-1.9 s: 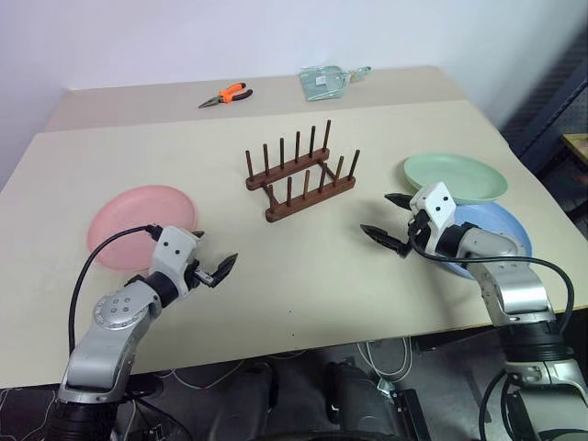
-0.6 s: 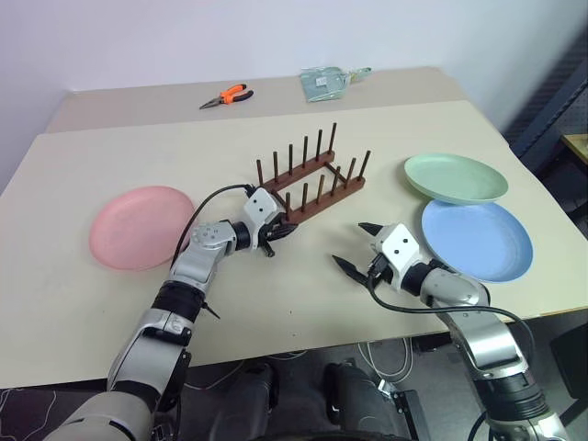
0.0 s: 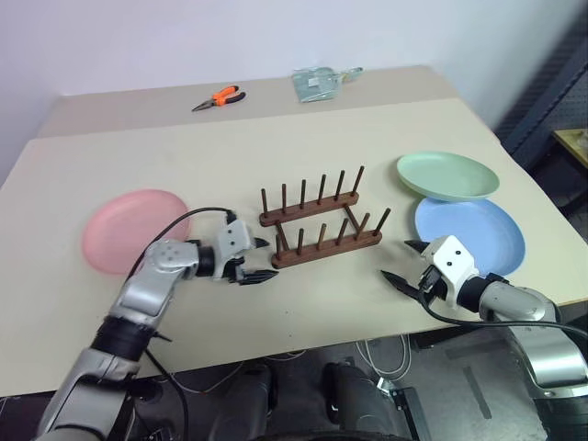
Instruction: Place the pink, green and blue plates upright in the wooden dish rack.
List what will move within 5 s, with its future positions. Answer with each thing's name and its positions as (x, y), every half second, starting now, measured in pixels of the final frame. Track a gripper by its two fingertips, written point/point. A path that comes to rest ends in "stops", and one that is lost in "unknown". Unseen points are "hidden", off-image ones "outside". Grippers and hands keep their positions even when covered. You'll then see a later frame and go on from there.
wooden dish rack: (322, 224) (332, 221) (318, 196) (320, 192) (324, 192) (323, 192) (314, 191) stops
pink plate: (136, 232) (149, 226) (138, 233) (140, 232) (146, 223) (174, 129) (292, 95) (338, 72) (361, 107) (374, 145) (371, 150)
green plate: (448, 175) (460, 181) (447, 177) (450, 179) (454, 181) (453, 180) (445, 175) stops
blue plate: (469, 236) (481, 242) (469, 235) (472, 237) (475, 240) (474, 239) (467, 234) stops
left gripper: (270, 243)/(279, 272) (298, 275)/(301, 279) (275, 241)/(278, 243) (98, 227)/(131, 223) (101, 244)/(106, 237) (122, 133)/(118, 127) (211, 82)/(218, 77) (118, 99)/(153, 78) (213, 153)/(243, 163) (273, 189)/(299, 217) (276, 196)/(301, 224)
right gripper: (380, 270)/(404, 242) (356, 250)/(359, 247) (343, 235)/(348, 233) (302, 243)/(316, 209) (290, 246)/(306, 203) (279, 211)/(294, 164) (283, 169)/(289, 139) (332, 125)/(349, 120) (351, 140)/(363, 139) (370, 158)/(384, 156) (408, 177)/(418, 172)

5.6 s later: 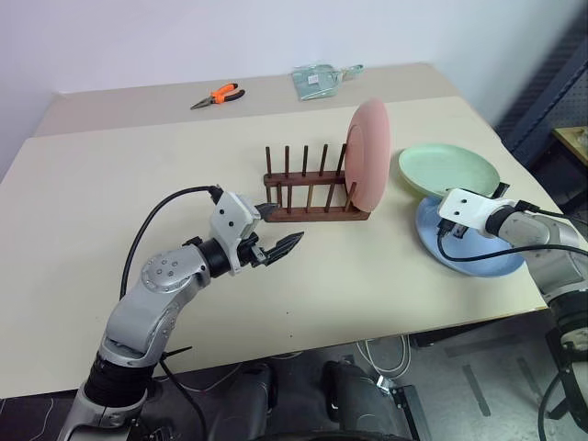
green plate: (449, 173) (409, 119) (340, 66) (327, 120) (329, 156) (328, 156) (326, 156) (328, 156) (327, 156) (320, 156) (319, 156)
blue plate: (470, 234) (473, 235) (475, 235) (478, 235) (477, 235) (477, 235) (474, 229) (475, 137) (391, 32) (266, 86) (274, 116)
left gripper: (279, 204)/(304, 232) (250, 203)/(276, 228) (215, 199)/(243, 220) (218, 205)/(246, 226) (226, 208)/(254, 229) (241, 210)/(267, 232) (258, 212)/(282, 237) (254, 211)/(278, 235) (218, 208)/(245, 228) (182, 210)/(213, 228) (186, 210)/(217, 229)
right gripper: (455, 200)/(459, 191) (405, 148)/(412, 143) (342, 81)/(352, 80) (321, 122)/(337, 116) (320, 141)/(343, 128) (383, 150)/(413, 125) (406, 246)/(427, 228) (437, 141)/(444, 136) (376, 10)/(385, 10) (263, 43)/(270, 44) (266, 73)/(273, 74)

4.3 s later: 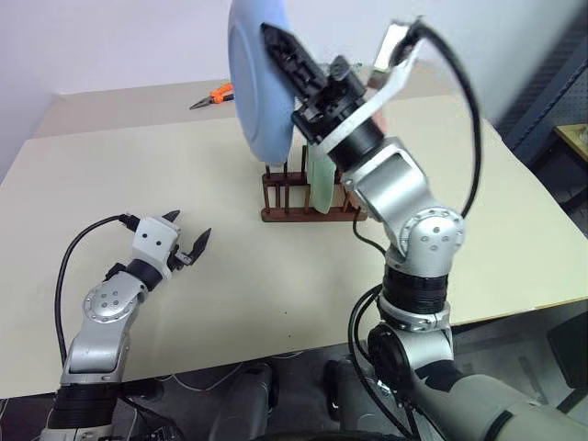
blue plate: (261, 66) (274, 116) (273, 116) (273, 115) (272, 113) (272, 121) (268, 149) (286, 160) (291, 161) stops
left gripper: (180, 210)/(211, 228) (185, 210)/(216, 229) (187, 210)/(218, 229) (189, 211)/(219, 229) (190, 212)/(221, 230) (192, 212)/(222, 231) (196, 214)/(225, 234) (204, 216)/(233, 236) (215, 218)/(242, 239) (236, 224)/(261, 248) (256, 233)/(279, 257)
right gripper: (261, 24)/(268, 25) (267, 73)/(274, 74) (265, 75)/(271, 75) (263, 72)/(270, 72) (263, 66)/(269, 66) (262, 72)/(269, 72) (239, 83)/(249, 82) (241, 86)/(252, 86) (282, 137)/(288, 134) (307, 182)/(310, 178) (305, 193)/(307, 190)

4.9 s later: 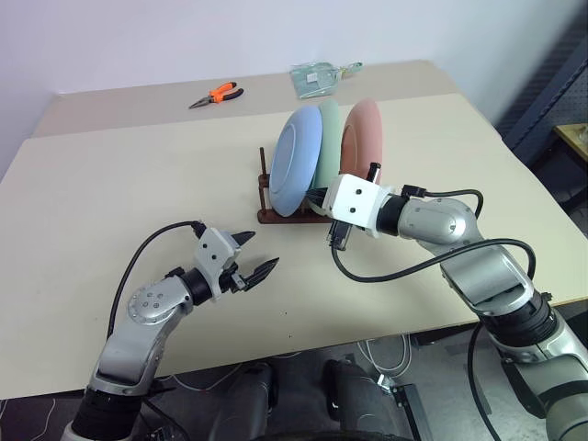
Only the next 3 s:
blue plate: (296, 161) (294, 160) (292, 159) (290, 159) (277, 159) (272, 159) (272, 159)
left gripper: (255, 232)/(279, 257) (256, 233)/(280, 258) (257, 234)/(281, 259) (259, 232)/(283, 257) (260, 234)/(283, 259) (246, 231)/(270, 255) (223, 226)/(248, 248)
right gripper: (305, 193)/(307, 190) (305, 193)/(307, 191) (304, 194)/(306, 191) (306, 195)/(308, 192) (290, 186)/(292, 183) (326, 175)/(328, 171) (397, 163)/(400, 156)

